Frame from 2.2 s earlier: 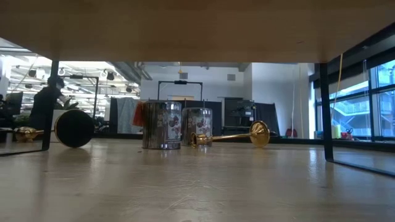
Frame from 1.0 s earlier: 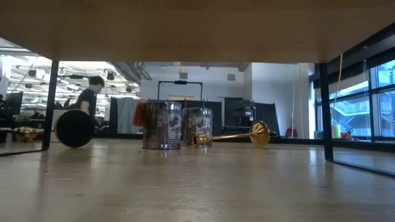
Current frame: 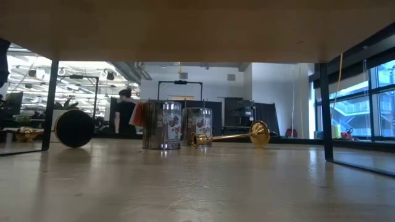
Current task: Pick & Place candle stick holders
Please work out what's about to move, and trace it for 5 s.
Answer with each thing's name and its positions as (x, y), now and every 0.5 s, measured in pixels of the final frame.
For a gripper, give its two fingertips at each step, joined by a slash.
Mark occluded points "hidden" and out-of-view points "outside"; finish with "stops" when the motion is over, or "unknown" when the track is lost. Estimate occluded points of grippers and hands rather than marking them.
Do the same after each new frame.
black robot gripper: outside outside outside outside (200, 77)/(204, 72) (202, 85)/(204, 78) (204, 93)/(208, 87) (205, 100)/(208, 94) (206, 106)/(207, 101) (205, 103)/(210, 96) (204, 98)/(214, 89)

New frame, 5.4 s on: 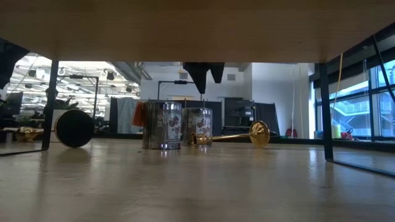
black robot gripper: (202, 94)/(218, 83) (190, 95)/(206, 85) (178, 96)/(194, 86) (175, 101)/(184, 93) (185, 109)/(188, 102) (194, 115)/(199, 108) (193, 121)/(199, 114) (189, 125)/(197, 117) (192, 125)/(197, 118) (196, 126)/(197, 119) (201, 126)/(197, 120)

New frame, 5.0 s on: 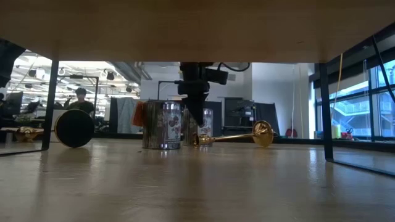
silver candle jar: (198, 126) (197, 126) (196, 126) (195, 126) (194, 126) (196, 126) (198, 126) (198, 126) (199, 123) (205, 100) (210, 75)
black robot gripper: (201, 126)/(197, 120) (200, 128)/(195, 122) (198, 131)/(194, 123) (196, 133)/(192, 125) (193, 136)/(192, 128) (200, 133)/(193, 126) (205, 133)/(195, 126) (203, 135)/(195, 128) (202, 132)/(196, 125) (207, 108)/(200, 103) (212, 82)/(204, 80)

